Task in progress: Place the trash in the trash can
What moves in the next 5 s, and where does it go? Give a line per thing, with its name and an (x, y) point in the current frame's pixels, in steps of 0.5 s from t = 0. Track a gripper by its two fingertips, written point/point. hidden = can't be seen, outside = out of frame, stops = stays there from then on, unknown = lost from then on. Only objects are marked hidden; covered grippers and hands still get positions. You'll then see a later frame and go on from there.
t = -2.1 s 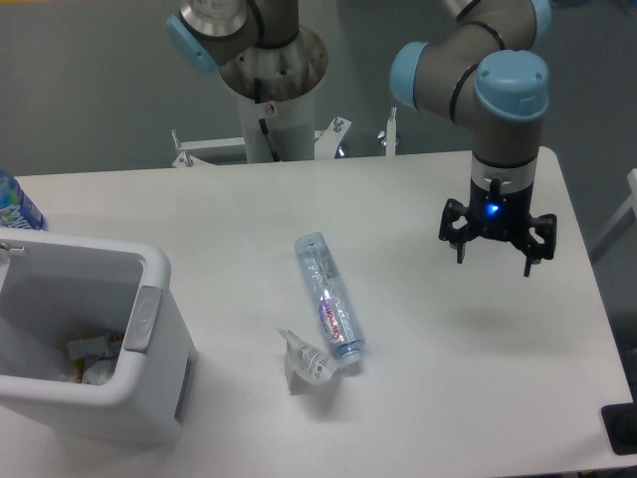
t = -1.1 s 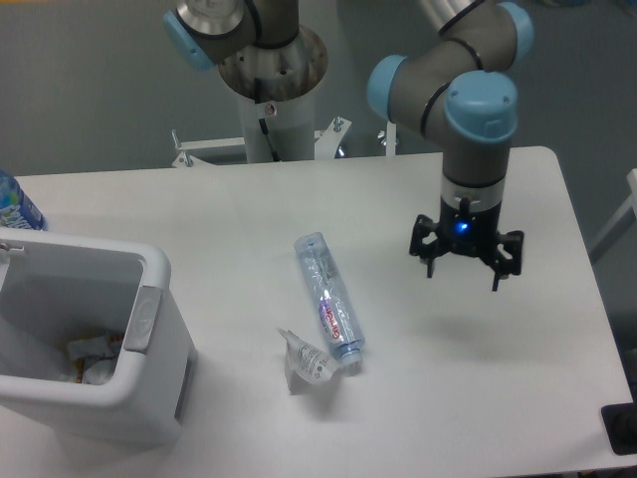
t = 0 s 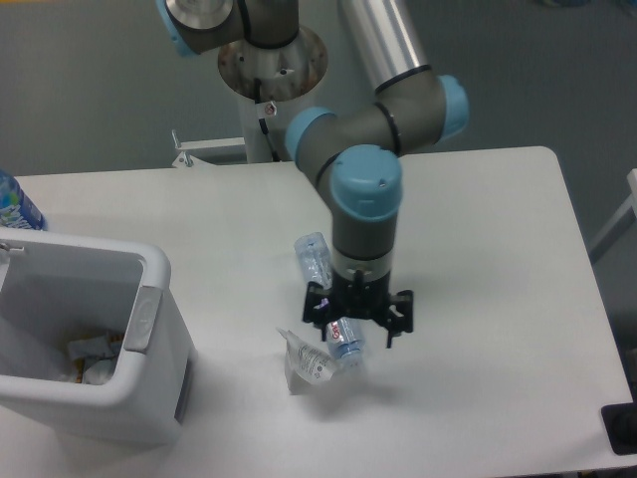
crumpled white wrapper: (307, 362) (307, 362) (302, 373) (298, 379) (312, 385) (314, 391) (235, 372) (96, 337) (56, 327) (79, 352) (93, 363)
gripper: (388, 343)/(329, 337) (341, 366)/(283, 361) (323, 372)/(288, 367) (308, 374)/(308, 374) (323, 378)/(323, 378) (344, 390)/(344, 390) (261, 355)/(261, 355) (97, 313)/(97, 313) (79, 304)/(33, 288) (140, 305)/(52, 280) (407, 299)/(329, 301)

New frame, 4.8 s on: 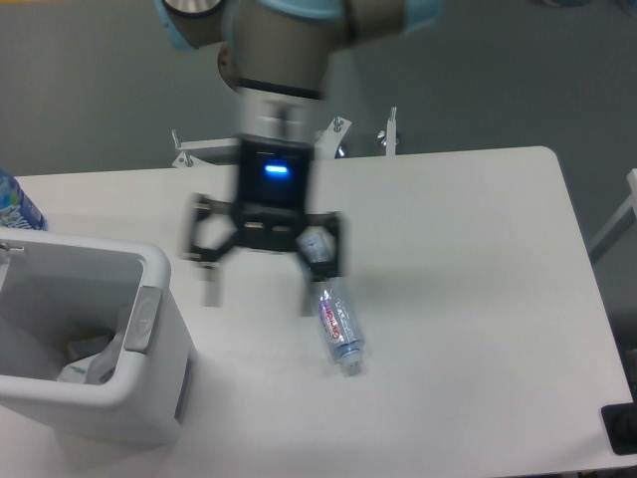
clear plastic bottle: (329, 301) (329, 301) (329, 301) (329, 301) (329, 301) (329, 301) (331, 301) (339, 301) (348, 305) (369, 318) (367, 338)
gripper: (309, 310)/(223, 302) (459, 303)/(388, 308) (450, 302)/(389, 309) (407, 320)/(349, 323) (391, 339)/(336, 345) (387, 350)/(335, 358) (375, 356)/(345, 361) (365, 358)/(354, 360) (379, 367)/(371, 368) (411, 382)/(402, 384) (425, 402)/(414, 403)

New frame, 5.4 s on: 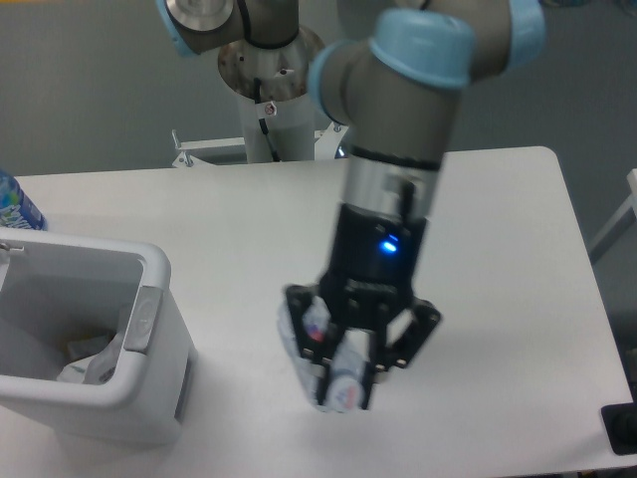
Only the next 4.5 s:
clear plastic bottle: (318, 353) (196, 327) (89, 311) (61, 315) (86, 319) (99, 322) stops
gripper: (353, 404)/(340, 403) (186, 344)/(171, 340) (43, 312)/(27, 305) outside (24, 365)/outside (205, 378)/(106, 347) (457, 351)/(374, 344) (555, 310)/(484, 315) (556, 294)/(489, 297) (534, 289)/(471, 278)

